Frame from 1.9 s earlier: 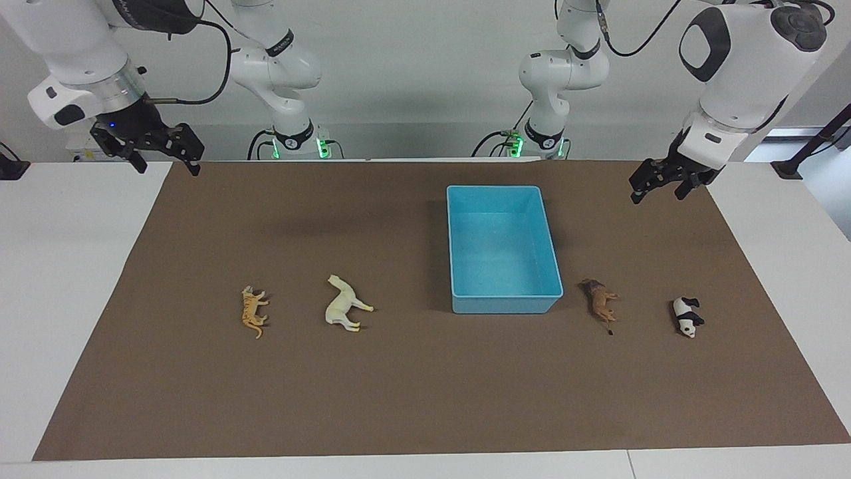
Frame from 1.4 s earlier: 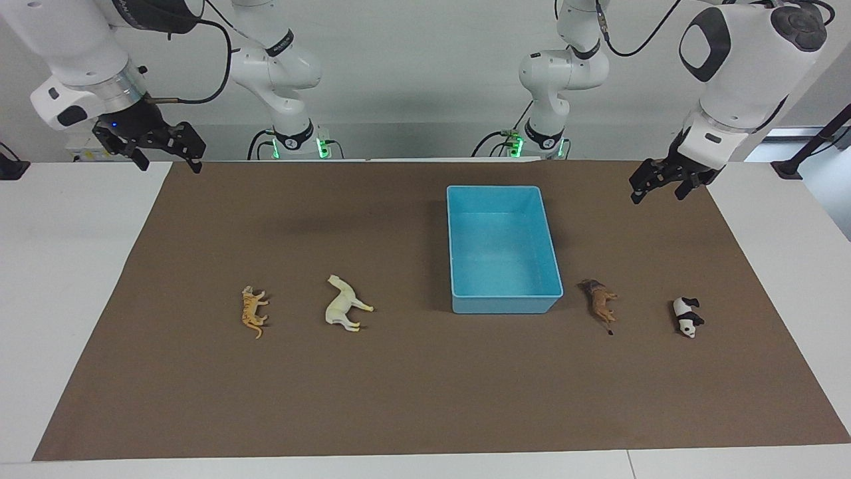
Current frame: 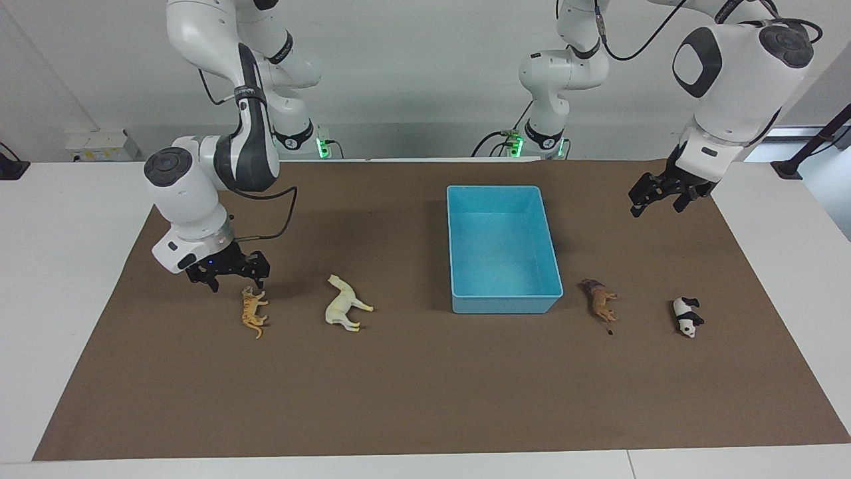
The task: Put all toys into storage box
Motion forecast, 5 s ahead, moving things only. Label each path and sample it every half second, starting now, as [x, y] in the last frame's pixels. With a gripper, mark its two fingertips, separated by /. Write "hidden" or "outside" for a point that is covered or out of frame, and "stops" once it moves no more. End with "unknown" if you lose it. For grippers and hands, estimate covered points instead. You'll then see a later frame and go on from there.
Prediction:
orange toy tiger: [253, 310] [253, 310] [253, 310] [253, 311] [253, 312] [249, 304] [234, 264] [224, 204] [274, 196] [400, 177] [504, 202]
brown toy lion: [601, 301] [601, 301] [601, 301] [601, 301] [603, 301] [610, 295] [587, 272] [493, 245] [477, 251] stops
robot's left gripper: [638, 214]/[677, 209] [630, 254]/[668, 248] [611, 283]/[645, 276] [591, 298]/[620, 286] [592, 296]/[607, 289] [606, 290]/[619, 284] [565, 268]/[577, 259] [485, 241]/[498, 234] [502, 240]/[533, 227] [626, 251]/[663, 245] [684, 284]/[723, 279]
robot's right gripper: [218, 290]/[259, 287] [226, 309]/[266, 305] [230, 313]/[269, 309] [236, 315]/[271, 310] [247, 315]/[261, 313] [240, 312]/[255, 309] [221, 265]/[238, 262] [214, 207]/[233, 204] [248, 203]/[266, 201] [393, 175]/[409, 174] [493, 209]/[507, 207]

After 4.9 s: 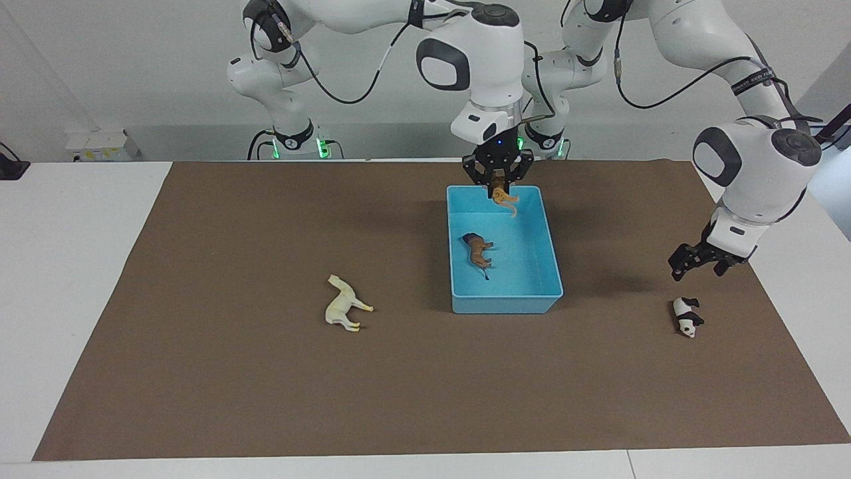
orange toy tiger: [503, 196] [509, 231] [502, 270] stops
cream toy horse: [344, 305] [344, 305] [344, 305] [344, 305] [344, 305] [344, 305] [343, 306] [345, 308] [371, 273] [436, 217] [521, 196]
toy panda: [687, 317] [687, 317] [687, 317] [687, 317] [684, 315] [625, 288] [540, 253] [508, 255] stops
robot's left gripper: [680, 277]/[719, 272] [689, 315]/[727, 309] [682, 323]/[719, 317] [669, 319]/[704, 314] [673, 317]/[692, 314] [644, 295]/[662, 289] [538, 253]/[555, 244] [494, 248]/[516, 237] [520, 243]/[551, 228] [605, 216]/[642, 207] [621, 199]/[660, 193]
robot's right gripper: [490, 198]/[505, 197] [496, 230]/[512, 228] [459, 227]/[500, 228] [348, 274]/[390, 286] [318, 297]/[356, 308] [320, 304]/[356, 314] [321, 312]/[356, 322] [330, 318]/[348, 323] [345, 290]/[366, 295] [425, 216]/[448, 219] [504, 216]/[525, 215]

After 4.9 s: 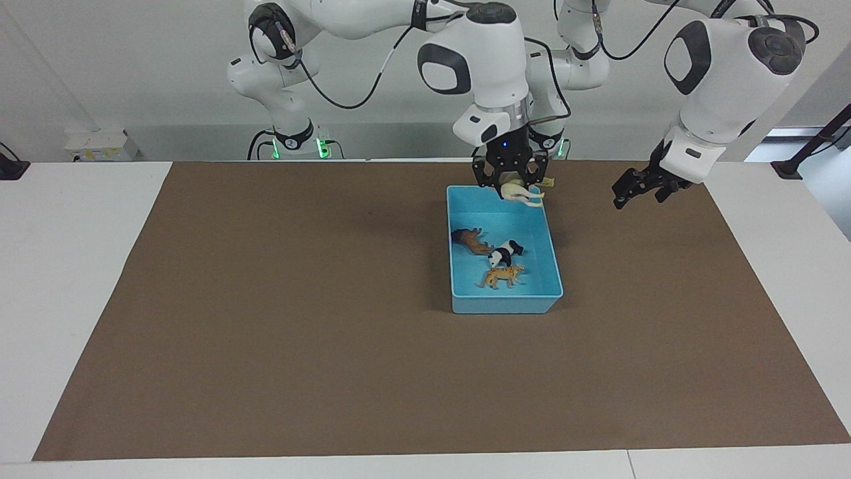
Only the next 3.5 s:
cream toy horse: [521, 188] [518, 232] [506, 267] stops
robot's right gripper: [503, 203]/[525, 202] [498, 233]/[527, 232] [463, 236]/[507, 238] [327, 270]/[378, 267] [213, 273]/[264, 270] [153, 239]/[207, 234] [142, 198]/[193, 196] [145, 180]/[195, 177]

